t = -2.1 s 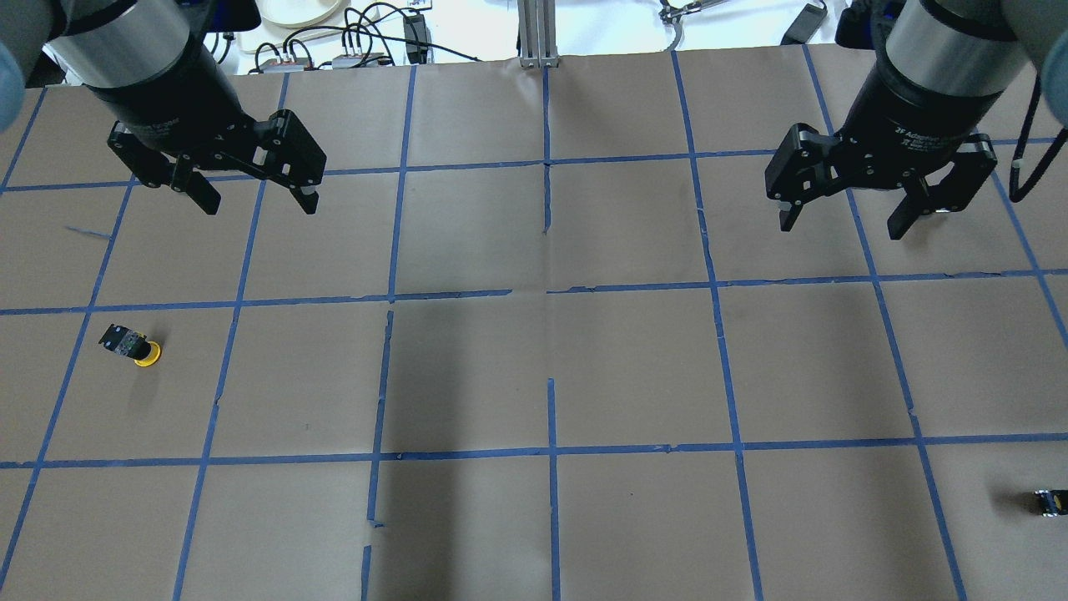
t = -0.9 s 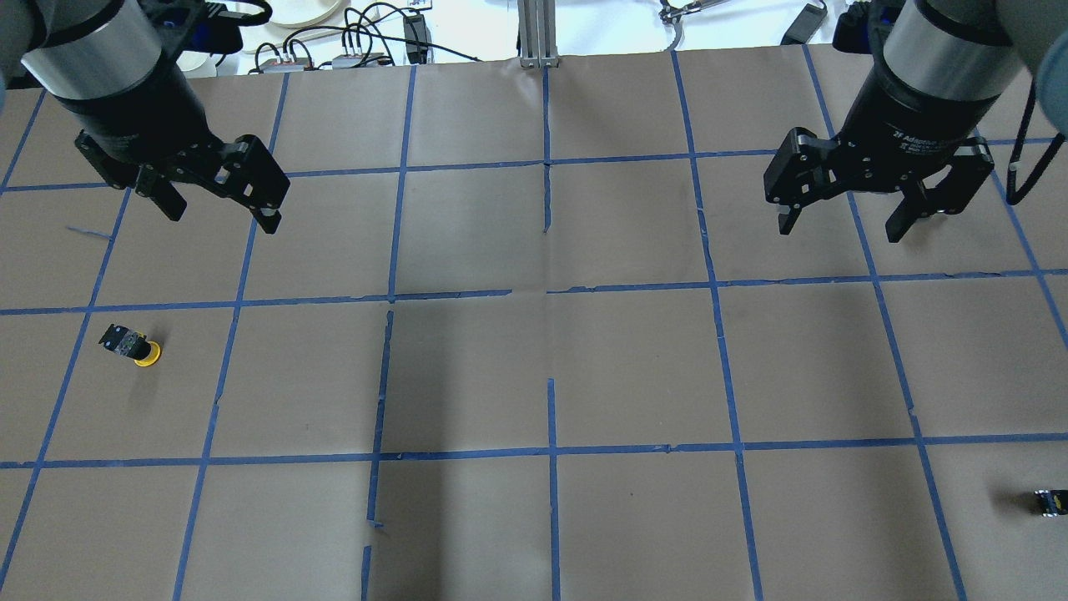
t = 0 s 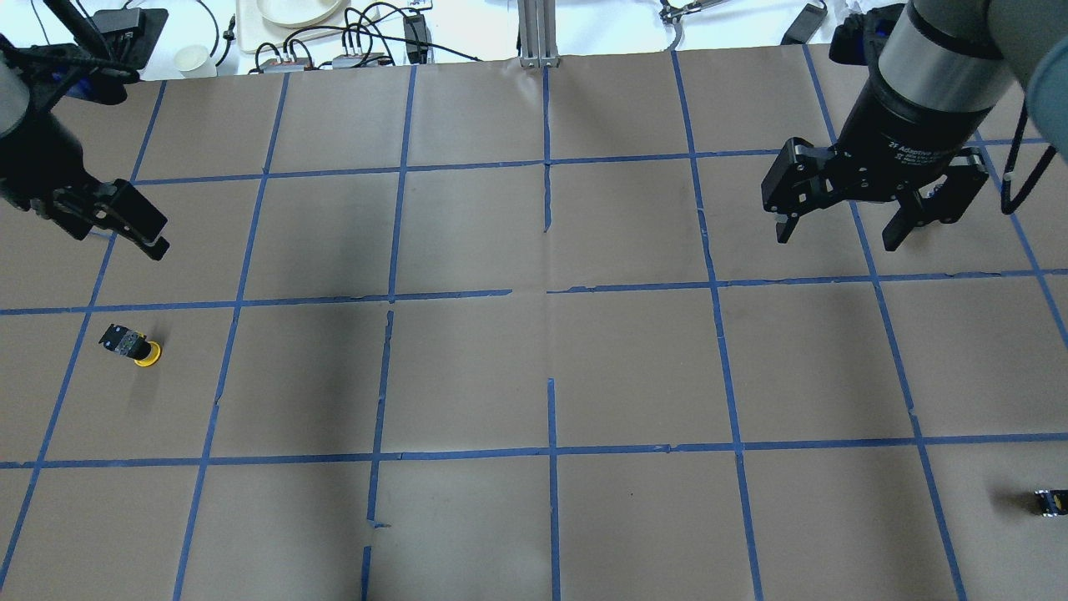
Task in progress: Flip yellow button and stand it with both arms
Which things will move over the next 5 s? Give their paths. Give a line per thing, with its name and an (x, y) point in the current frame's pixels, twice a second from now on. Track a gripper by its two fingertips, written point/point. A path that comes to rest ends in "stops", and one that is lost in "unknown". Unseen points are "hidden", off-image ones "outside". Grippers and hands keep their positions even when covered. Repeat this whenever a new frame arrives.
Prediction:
yellow push button: (130, 346) (130, 346) (130, 346) (130, 346) (130, 346) (130, 346) (133, 341) (141, 328) (250, 279) (416, 235) (492, 180)
robot's left gripper: (86, 234)/(159, 252) (49, 278)/(111, 297) (68, 310)/(120, 328) (90, 326)/(139, 344) (93, 326)/(143, 344) (101, 327)/(145, 346) (114, 332)/(134, 341) (122, 319)/(139, 326) (216, 264)/(233, 265) (393, 225)/(409, 219) (498, 146)/(508, 120)
robot's right gripper: (784, 235)/(882, 243) (783, 236)/(881, 244) (783, 236)/(882, 244) (783, 238)/(881, 246) (783, 235)/(881, 244) (783, 236)/(880, 244) (783, 236)/(880, 244) (763, 221)/(857, 244) (716, 185)/(790, 244) (712, 130)/(757, 215) (669, 110)/(699, 201)

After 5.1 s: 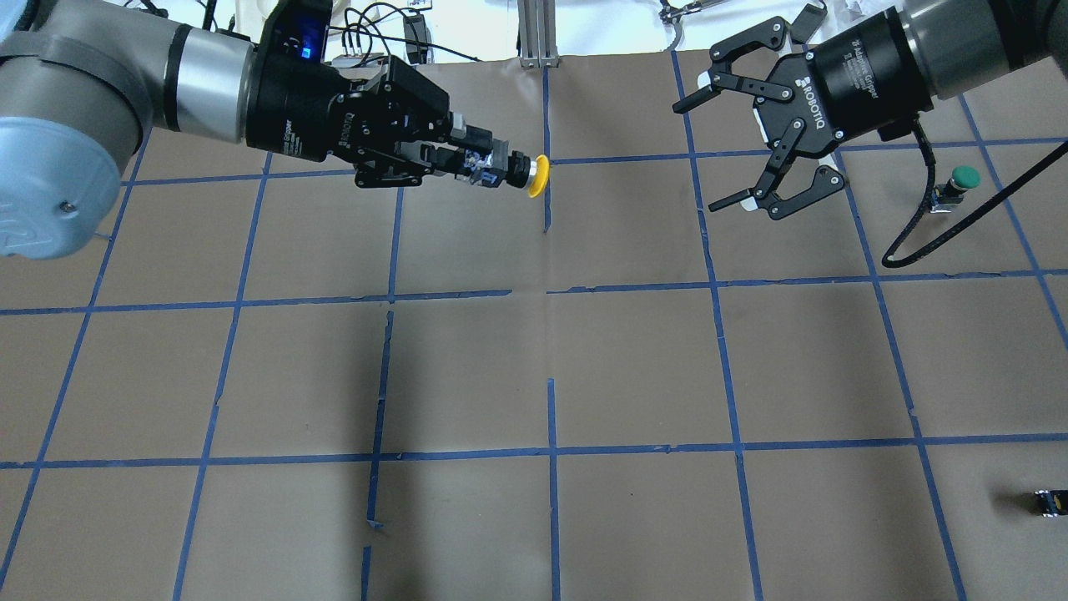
yellow push button: (506, 169) (535, 136) (564, 103) (580, 84) (580, 83) (579, 81) (579, 79) (641, 94) (723, 120) (808, 230) (906, 251)
robot's left gripper: (508, 131)/(516, 103) (550, 102)/(555, 66) (559, 96)/(563, 59) (558, 95)/(563, 58) (558, 93)/(562, 56) (558, 91)/(562, 54) (554, 98)/(560, 41) (528, 115)/(543, 8) (466, 155)/(509, 86) (353, 188)/(423, 155) (256, 181)/(340, 174)
robot's right gripper: (664, 106)/(692, 198) (640, 69)/(660, 173) (617, 49)/(634, 161) (608, 36)/(622, 149) (601, 47)/(612, 140) (593, 60)/(598, 113) (593, 60)/(598, 112) (617, 53)/(621, 104) (731, 99)/(740, 143) (812, 216)/(841, 238) (899, 234)/(933, 238)

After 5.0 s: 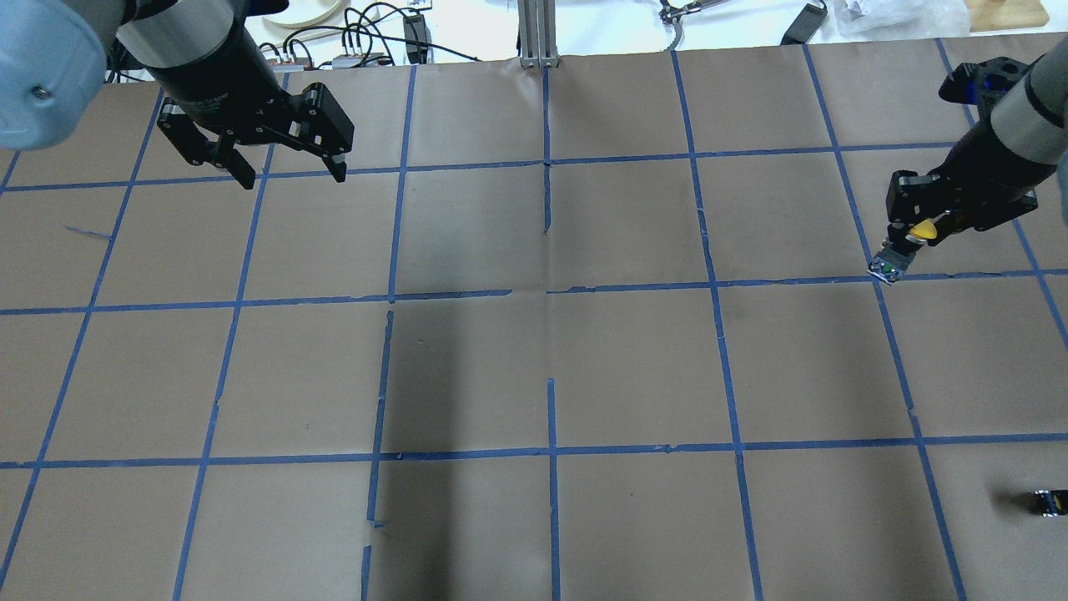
yellow push button: (901, 250) (964, 256) (980, 270) (989, 286) (992, 295) (987, 300) stops
robot's left gripper: (257, 182)/(341, 175) (258, 172)/(342, 166) (251, 169)/(336, 162) (245, 165)/(330, 158) (244, 165)/(330, 158) (242, 161)/(328, 155) (231, 156)/(319, 151) (220, 156)/(309, 153) (217, 152)/(307, 150) (216, 148)/(306, 145) (210, 145)/(302, 142)
robot's right gripper: (893, 233)/(926, 238) (980, 245)/(1013, 239) (1003, 265)/(1035, 256) (995, 276)/(1028, 269) (990, 281)/(1022, 276) (988, 283)/(1020, 278) (982, 287)/(1014, 282) (979, 293)/(1022, 286) (978, 293)/(1044, 282) (1004, 263)/outside (964, 215)/(1048, 222)

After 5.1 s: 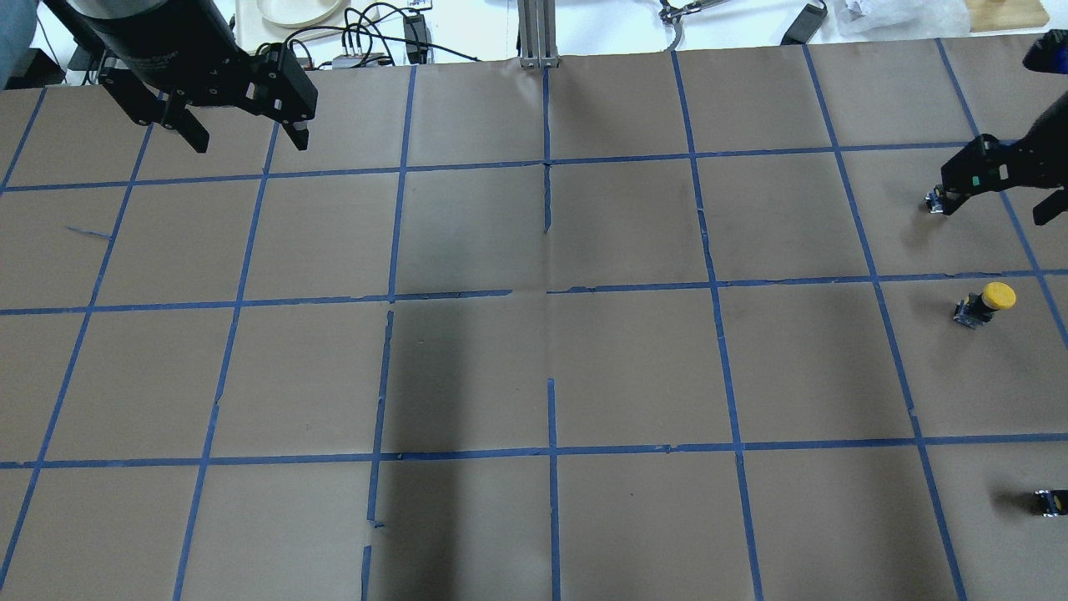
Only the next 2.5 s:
robot's left gripper: (209, 145)/(301, 142) (213, 143)/(304, 139) (215, 148)/(306, 144) (217, 149)/(307, 146) (224, 169)/(314, 167) (226, 180)/(316, 177)
robot's right gripper: (946, 204)/(1032, 215) (821, 196)/(915, 205) (752, 222)/(849, 223) (764, 231)/(861, 233) (783, 229)/(882, 234) (786, 227)/(885, 233)

